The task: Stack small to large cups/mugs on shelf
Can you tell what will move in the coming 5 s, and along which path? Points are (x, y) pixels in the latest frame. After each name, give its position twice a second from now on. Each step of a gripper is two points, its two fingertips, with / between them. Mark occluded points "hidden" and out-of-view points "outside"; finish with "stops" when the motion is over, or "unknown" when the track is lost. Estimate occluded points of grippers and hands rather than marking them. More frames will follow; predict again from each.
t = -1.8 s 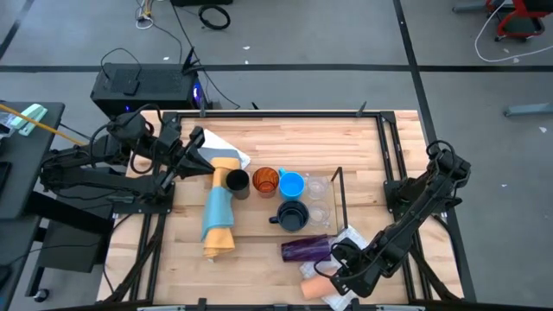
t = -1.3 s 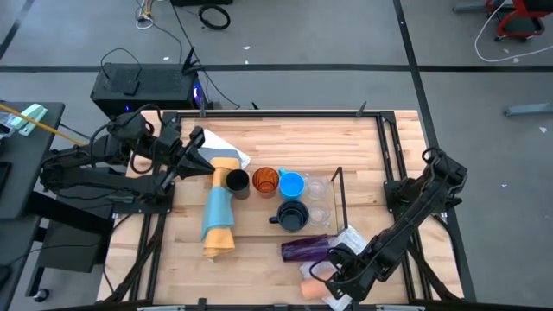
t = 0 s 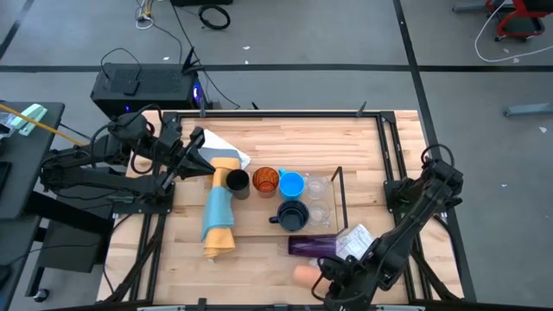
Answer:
peach plastic cup: (313, 279) (287, 231) (264, 206) (286, 194) (274, 174) (267, 186) (274, 207) (273, 218) (282, 230) (294, 244) (278, 240)
robot's right gripper: (328, 298)/(328, 297) (298, 255)/(298, 254) (279, 223)/(279, 223) (303, 206)/(303, 205) (296, 186)/(296, 185) (287, 187)/(287, 187) (292, 201)/(292, 201) (298, 218)/(298, 218) (294, 152)/(295, 151) (294, 251)/(294, 251) (267, 258)/(267, 258)

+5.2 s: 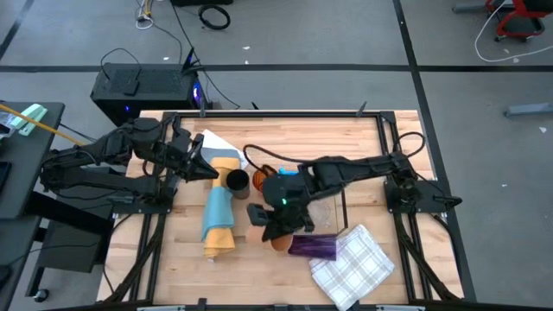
peach plastic cup: (269, 237) (267, 227) (266, 218) stops
robot's left gripper: (219, 175)/(218, 177) (217, 175)/(216, 177) (212, 173)/(211, 175) (195, 166)/(193, 168) stops
robot's right gripper: (265, 244)/(265, 244) (260, 229)/(260, 229) (254, 222)/(254, 222) (256, 217)/(256, 217) (254, 220)/(254, 220) (256, 223)/(256, 223) (258, 224)/(258, 224) (252, 228)/(252, 228) (254, 229)/(254, 229) (254, 222)/(255, 222) (254, 221)/(256, 221)

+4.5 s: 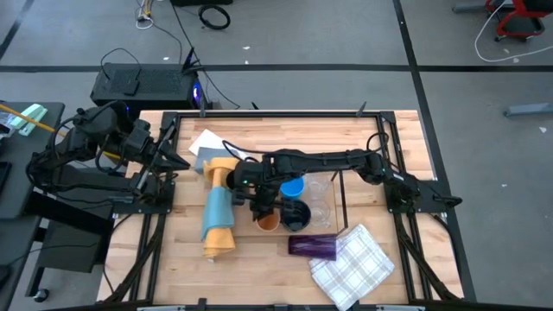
peach plastic cup: (267, 219) (266, 219) (266, 219) (263, 218) (260, 216) (253, 215) (245, 214) stops
robot's right gripper: (254, 222)/(255, 222) (254, 221)/(256, 221) (251, 220)/(254, 221) (250, 218)/(254, 219) (247, 216)/(250, 217) (241, 215)/(245, 216) (238, 213)/(243, 214) (240, 212)/(243, 213) (241, 212)/(242, 212) (243, 213)/(243, 214) (234, 198)/(235, 198)

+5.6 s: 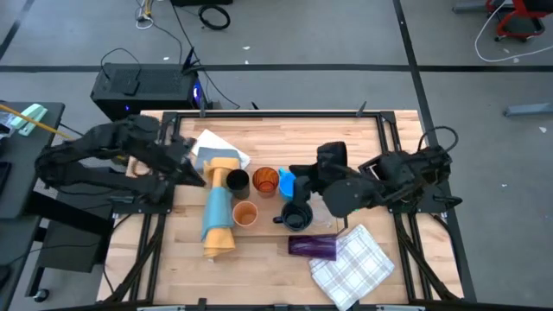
peach plastic cup: (245, 214) (245, 214) (245, 214) (245, 214) (245, 214) (245, 214) (245, 214) (246, 214) (247, 214) (252, 215) (257, 217)
robot's left gripper: (206, 185)/(206, 186) (227, 210)/(227, 210) (229, 213)/(228, 213) (229, 211)/(229, 211) (230, 212)/(230, 213) (229, 213)/(229, 214) (229, 216)/(228, 217) (232, 214)/(230, 220) (235, 211)/(234, 220) (242, 215)/(241, 224) (246, 216)/(245, 225)
robot's right gripper: (289, 167)/(289, 167) (301, 163)/(301, 163) stops

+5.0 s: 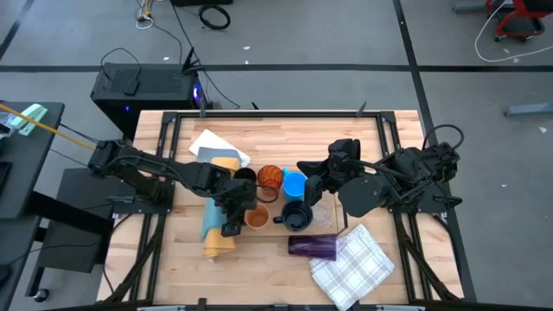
robot's left gripper: (246, 216)/(245, 225) (249, 216)/(248, 225) (249, 213)/(249, 221) (246, 221)/(245, 230) (250, 213)/(245, 222) (244, 206)/(239, 214) (244, 206)/(239, 215) (243, 207)/(238, 215) (243, 206)/(239, 214) stops
robot's right gripper: (298, 164)/(298, 164) (298, 164)/(298, 164) (299, 166)/(299, 166) (299, 167)/(299, 167) (300, 174)/(300, 174) (309, 255)/(309, 254) (350, 278)/(356, 276) (339, 275)/(344, 273) (344, 270)/(348, 268) (340, 266)/(343, 264) (332, 262)/(336, 259)

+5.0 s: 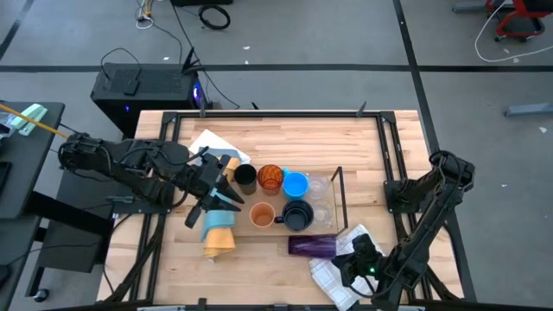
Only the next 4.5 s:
bright blue mug: (295, 185) (295, 185) (295, 185) (295, 185) (295, 185) (295, 185) (295, 185) (295, 185) (293, 179) (292, 173)
dark navy mug: (296, 216) (296, 216) (296, 216) (296, 216) (296, 216) (296, 216) (296, 216) (296, 216) (297, 210) (298, 203)
clear plastic cup: (318, 187) (318, 187) (318, 187) (318, 187) (318, 187) (318, 187) (318, 187) (318, 187) (317, 180) (313, 172)
clear plastic cup: (321, 214) (321, 214) (321, 214) (321, 214) (321, 214) (321, 214) (321, 214) (321, 214) (321, 207) (321, 199)
robot's left gripper: (244, 203)/(241, 210) (243, 205)/(240, 212) (239, 212)/(235, 219) stops
robot's right gripper: (332, 262)/(336, 259) (330, 257)/(334, 254) (329, 256)/(334, 254) (332, 260)/(336, 259) (334, 257)/(338, 255) (335, 254)/(338, 253) (334, 252)/(337, 250) (329, 252)/(332, 251) (328, 257)/(328, 256) (328, 267)/(328, 267)

